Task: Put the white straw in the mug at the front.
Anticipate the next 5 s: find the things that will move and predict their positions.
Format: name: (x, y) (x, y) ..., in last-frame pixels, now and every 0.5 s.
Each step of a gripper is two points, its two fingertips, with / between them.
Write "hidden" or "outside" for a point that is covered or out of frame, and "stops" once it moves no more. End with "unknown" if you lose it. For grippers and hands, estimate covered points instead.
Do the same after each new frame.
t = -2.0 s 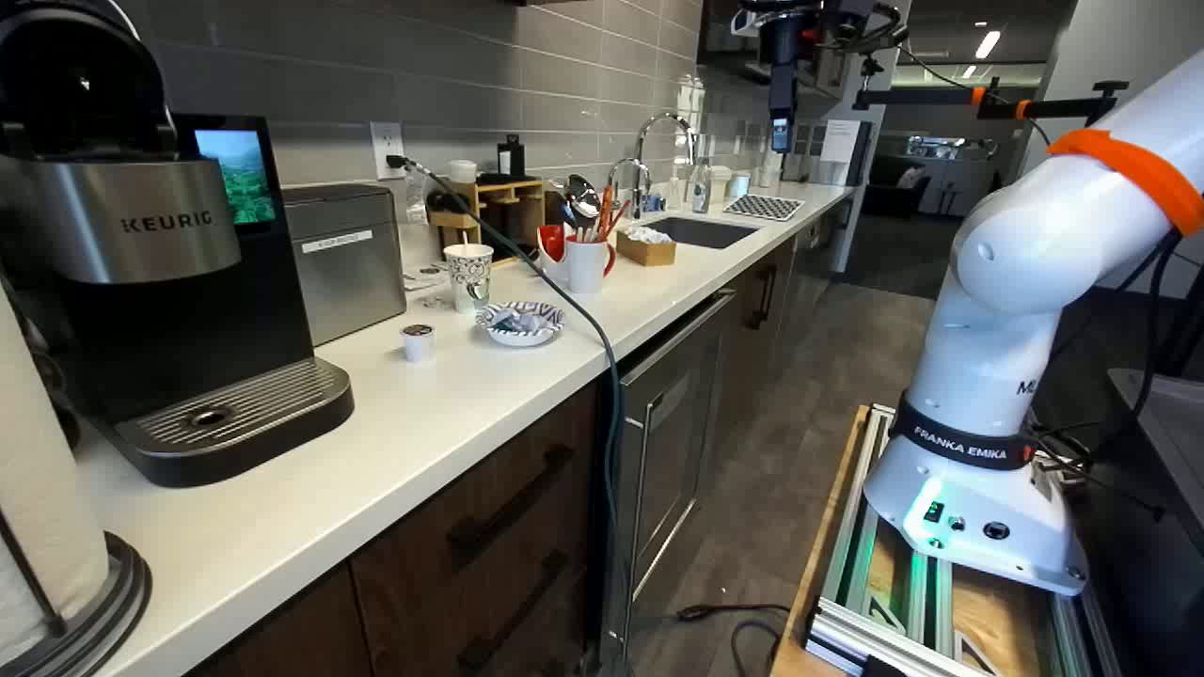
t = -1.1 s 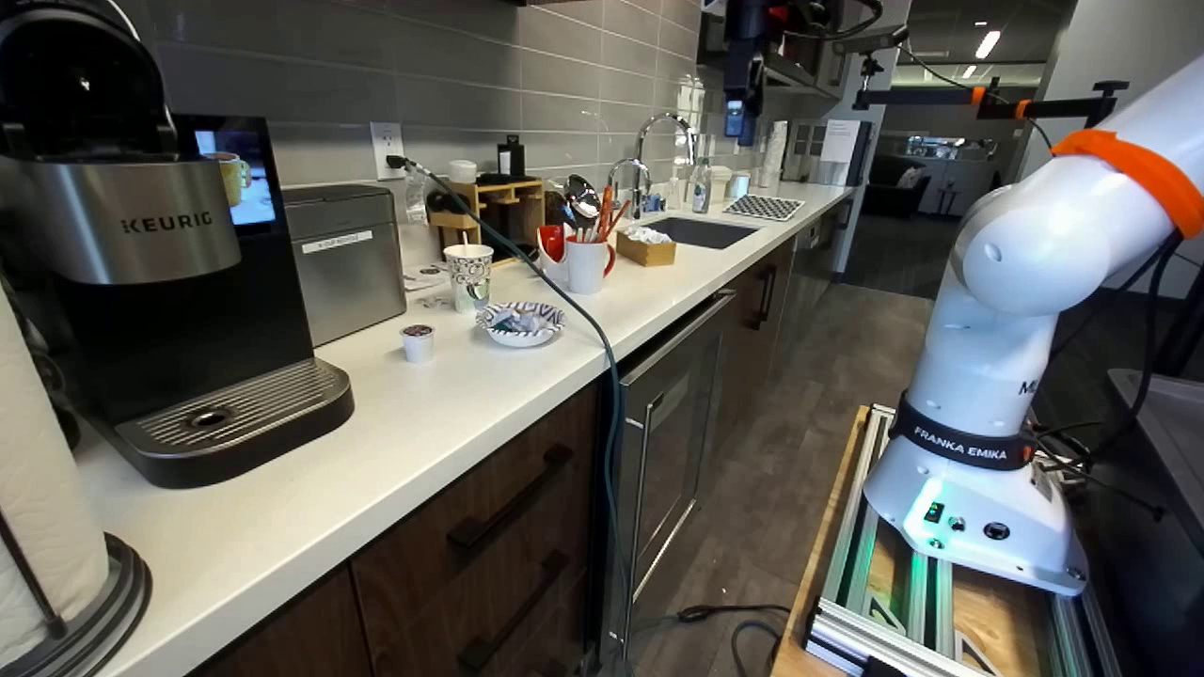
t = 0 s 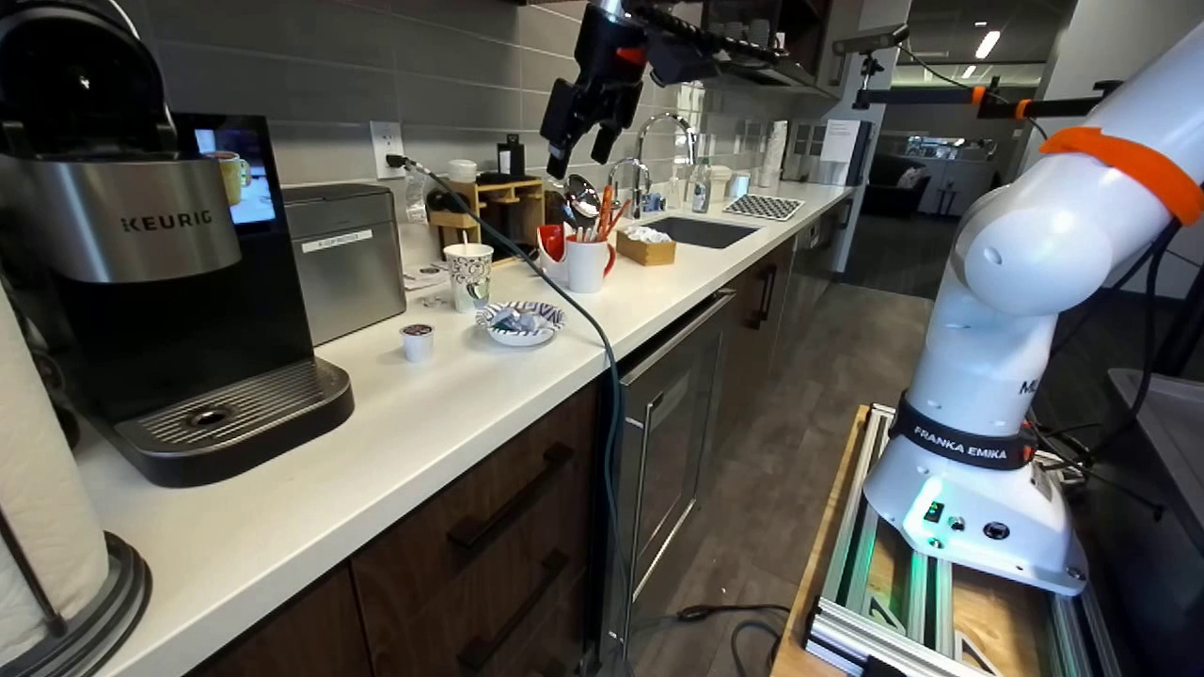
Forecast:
gripper: (596, 161)/(557, 177) (594, 180)/(543, 198) (573, 201)/(512, 215) (571, 201)/(514, 213) (534, 217)/(473, 217) (494, 232)/(436, 220) (491, 228)/(432, 215) (471, 217)/(415, 206) (474, 202)/(422, 206) (496, 209)/(448, 221) (495, 219)/(446, 227)

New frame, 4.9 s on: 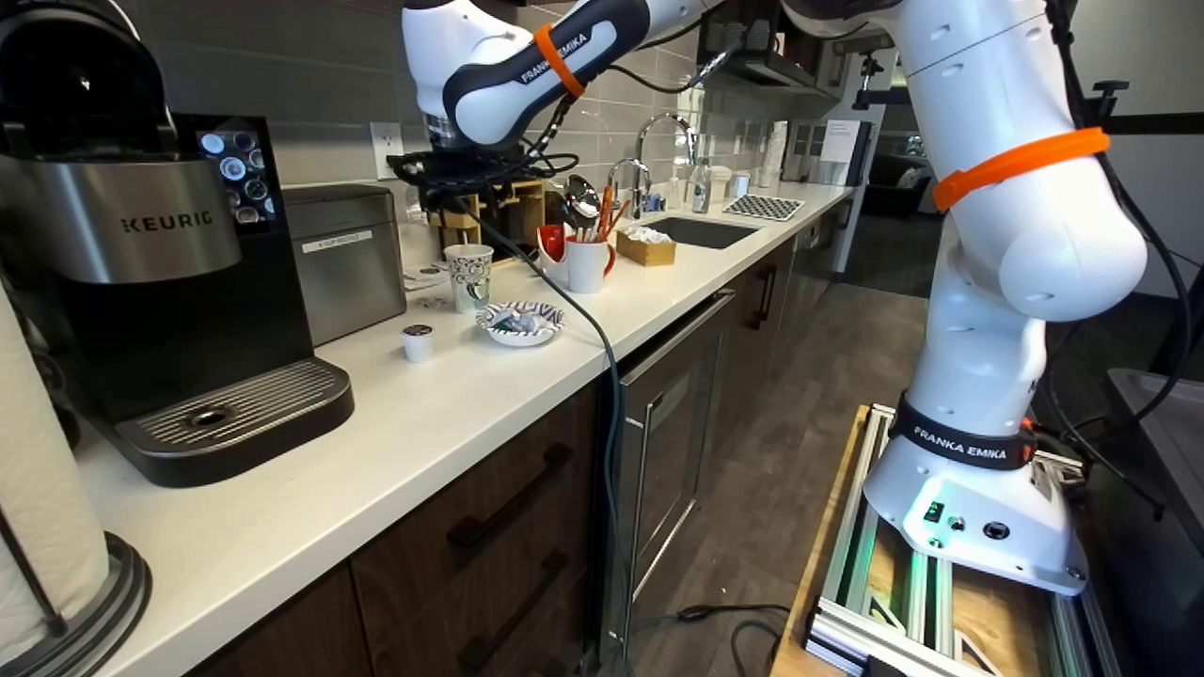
white straw: (468, 267) (468, 267) (468, 267) (468, 267) (468, 263) (465, 231) (461, 200) (494, 168) (546, 169) (582, 169) (585, 188)
gripper: (495, 215)/(446, 225) (493, 229)/(444, 235) (488, 227)/(443, 232) (482, 234)/(448, 238) (466, 232)/(460, 233) (462, 220)/(460, 220) (460, 163)/(458, 163) (499, 126)/(498, 125) (558, 131)/(556, 131) (594, 125)/(592, 125) (593, 137)/(591, 137)

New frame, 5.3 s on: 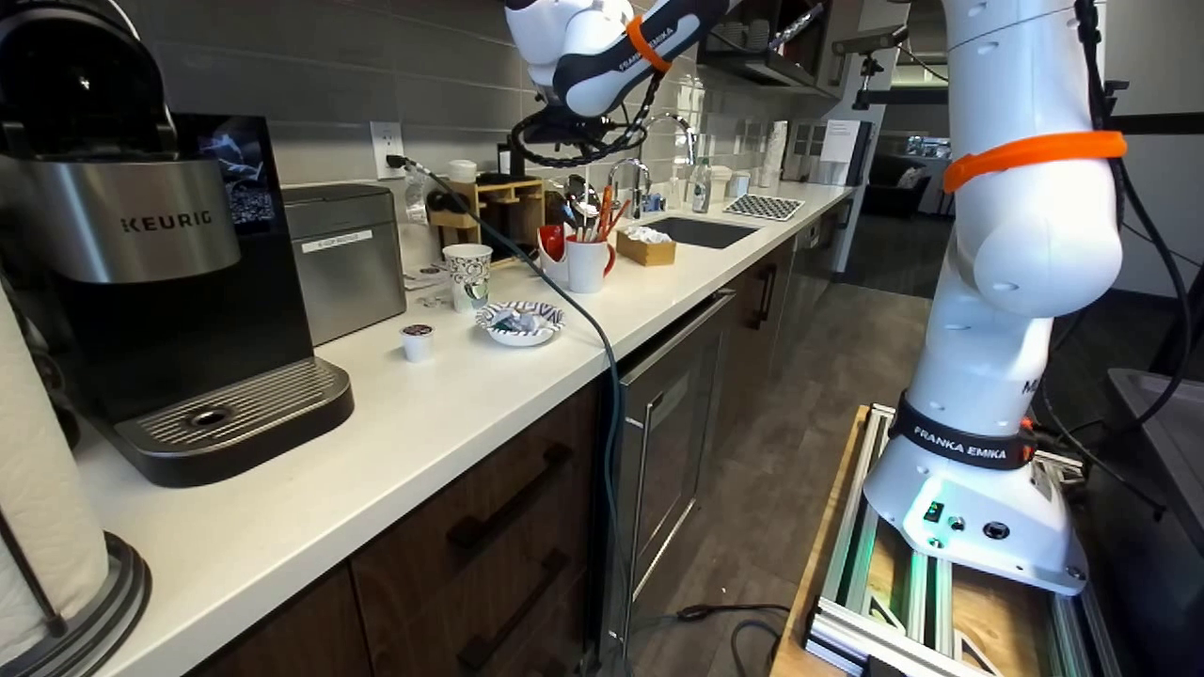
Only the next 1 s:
white straw: (583, 201) (582, 219) (581, 237)
gripper: (589, 151)/(587, 151) (586, 174)/(584, 174) (594, 179)/(571, 180)

